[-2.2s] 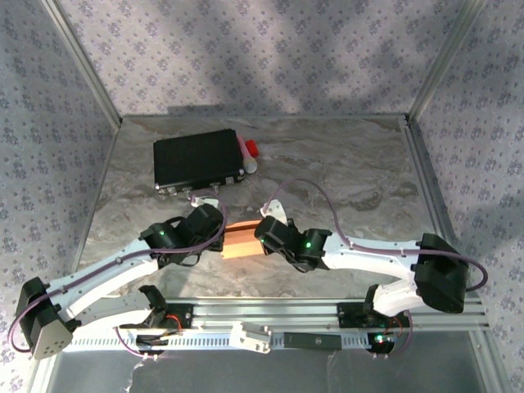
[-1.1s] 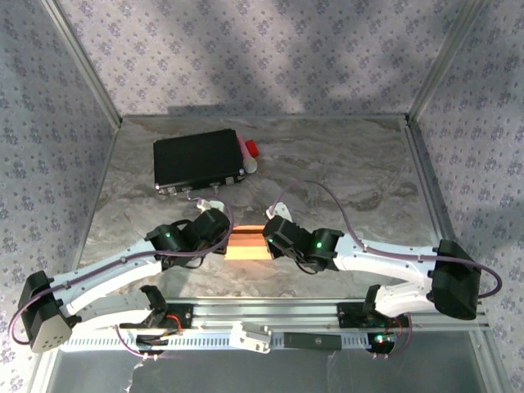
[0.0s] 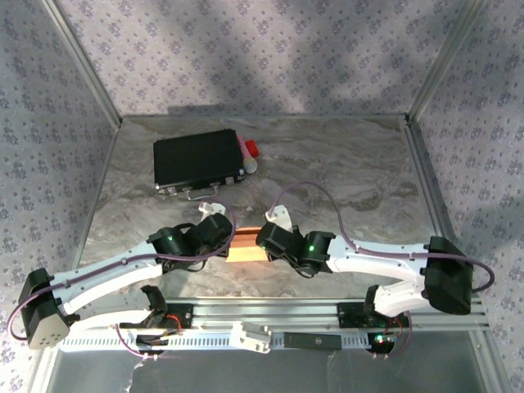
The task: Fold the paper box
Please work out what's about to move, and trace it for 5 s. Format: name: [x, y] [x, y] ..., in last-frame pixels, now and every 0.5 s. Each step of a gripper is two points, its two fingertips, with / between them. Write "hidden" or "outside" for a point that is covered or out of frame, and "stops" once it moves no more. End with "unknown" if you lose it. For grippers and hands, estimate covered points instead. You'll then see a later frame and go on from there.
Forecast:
robot's left gripper: [223, 235]/[223, 235] [223, 237]/[223, 237] [224, 239]/[224, 239] [225, 241]/[225, 241] [225, 241]/[225, 241] [226, 242]/[226, 242] [227, 243]/[227, 243] [227, 244]/[227, 244] [226, 245]/[226, 245] [221, 244]/[233, 246] [216, 239]/[229, 238]
robot's right gripper: [274, 237]/[274, 236] [274, 238]/[274, 238] [273, 239]/[277, 238] [266, 240]/[279, 237] [277, 235]/[294, 243] [283, 229]/[297, 258] [263, 234]/[276, 261] [258, 236]/[266, 254] [257, 236]/[263, 252] stops

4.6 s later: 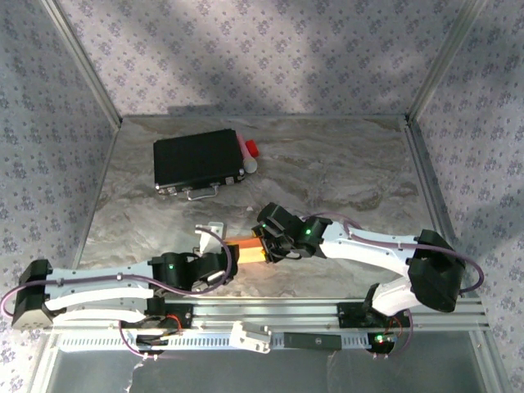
robot's left gripper: [221, 244]/[234, 245] [214, 235]/[226, 234] [222, 240]/[228, 239] [221, 243]/[228, 242] [217, 244]/[227, 242] [221, 246]/[227, 245] stops
robot's right gripper: [256, 236]/[262, 251] [256, 236]/[262, 251] [256, 236]/[262, 251] [255, 236]/[261, 251] [254, 236]/[260, 250] [255, 236]/[260, 250] [259, 231]/[268, 254] [271, 218]/[282, 234] [284, 238]/[298, 236] [279, 235]/[295, 230] [278, 235]/[293, 231]

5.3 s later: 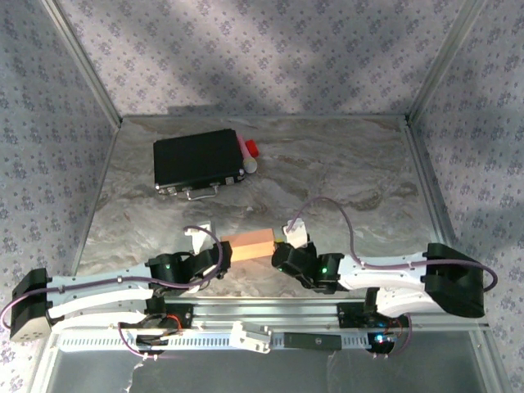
orange paper box: [248, 245] [248, 245] [247, 246] [247, 242] [247, 237] [248, 233] stops
robot's left gripper: [221, 246]/[226, 245] [221, 245]/[226, 245] [220, 245]/[226, 244] [218, 246]/[225, 245] [215, 237]/[224, 237] [208, 237]/[217, 237] [164, 222]/[183, 205] [124, 225]/[146, 205] [128, 215]/[156, 205] [129, 197]/[158, 190] [133, 191]/[161, 186]
robot's right gripper: [280, 240]/[295, 236] [286, 226]/[309, 238] [250, 231]/[266, 257] [238, 235]/[248, 253] [241, 225]/[247, 240] [254, 221]/[271, 241] [320, 197]/[347, 212] [371, 209]/[401, 222] [365, 204]/[394, 213] [359, 186]/[388, 191] [356, 184]/[384, 189]

